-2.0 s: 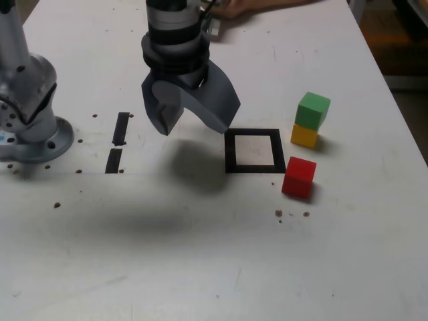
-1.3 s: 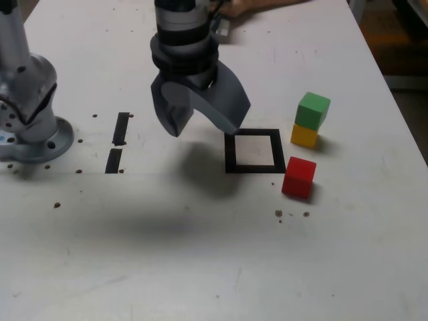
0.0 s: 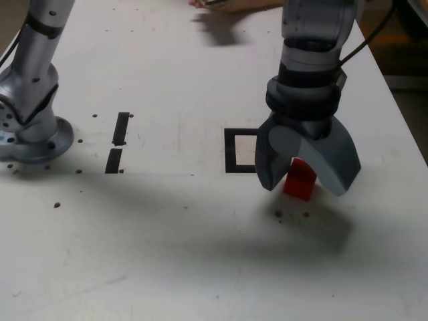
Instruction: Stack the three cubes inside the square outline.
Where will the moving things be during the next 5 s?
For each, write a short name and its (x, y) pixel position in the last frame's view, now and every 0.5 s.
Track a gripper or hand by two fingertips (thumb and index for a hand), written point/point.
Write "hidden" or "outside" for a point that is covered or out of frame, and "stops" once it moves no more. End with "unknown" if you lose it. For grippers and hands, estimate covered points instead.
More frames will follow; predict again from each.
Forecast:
red cube: (299, 178) (299, 178) (294, 173) (280, 160) (259, 136) (250, 127) (253, 133) (256, 139) stops
gripper: (340, 212)/(279, 184) (320, 218)/(268, 194) (295, 214)/(271, 202) (277, 203)/(272, 201) (242, 154)/(236, 153) (259, 166)/(248, 164) (263, 173)/(242, 169) (291, 171)/(236, 160) (279, 125)/(221, 116) (285, 93)/(229, 68) (307, 111)/(255, 82)

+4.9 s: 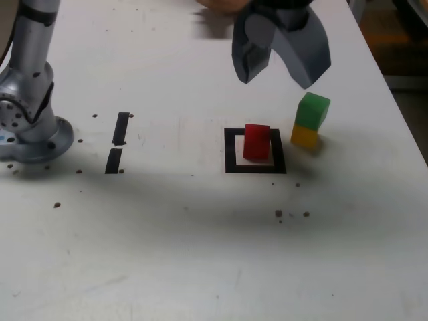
green cube: (312, 111) (312, 111) (312, 111) (312, 111) (304, 99) (285, 67) (255, 69) (229, 80) (229, 88) (229, 97) (229, 98)
gripper: (308, 106)/(255, 78) (320, 122)/(270, 94) (329, 133)/(279, 105) (330, 143)/(284, 117) (299, 127)/(292, 124) (286, 90)/(282, 89) (224, 82)/(218, 80) (246, 106)/(216, 100) (250, 115)/(205, 104) (277, 80)/(224, 68) (330, 117)/(269, 101)

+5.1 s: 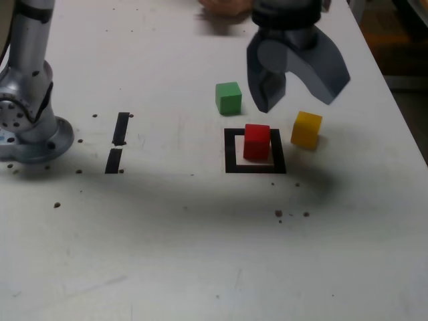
yellow cube: (306, 130) (306, 130) (306, 130) (306, 130) (306, 122) (304, 109) (303, 96) (265, 94) (255, 105) (253, 116) (253, 119)
hand on the left: outside outside outside outside outside outside (128, 39)/(134, 45) (140, 43)/(146, 50) (127, 31)/(134, 38) (110, 13)/(116, 23) outside
gripper: (338, 126)/(277, 108) (338, 140)/(280, 120) (338, 141)/(283, 123) (336, 150)/(286, 133) (311, 155)/(276, 141) (291, 147)/(283, 144) (295, 119)/(288, 117) (260, 113)/(253, 112) (258, 120)/(248, 119) (257, 138)/(242, 136) (271, 141)/(243, 138)

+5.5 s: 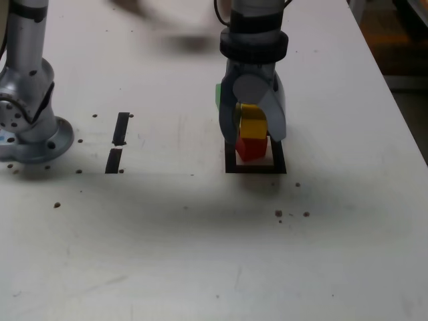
green cube: (229, 98) (229, 98) (229, 98) (229, 98) (229, 99) (231, 84) (233, 70) (236, 57) (244, 75) (251, 91) (254, 95)
gripper: (285, 146)/(242, 141) (298, 107)/(234, 103) (251, 77)/(192, 70) (250, 89)/(198, 79) (261, 109)/(212, 99) (227, 110)/(208, 106) (219, 105)/(212, 104) (234, 64)/(229, 64) (244, 92)/(239, 92) (257, 104)/(245, 103) (287, 113)/(246, 107)

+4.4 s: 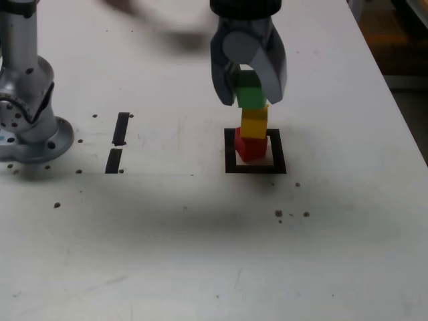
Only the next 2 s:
green cube: (250, 90) (253, 94) (258, 99) stops
gripper: (252, 103)/(243, 102) (278, 112)/(246, 107) (302, 117)/(242, 107) (272, 70)/(210, 66) (207, 106)/(149, 99)

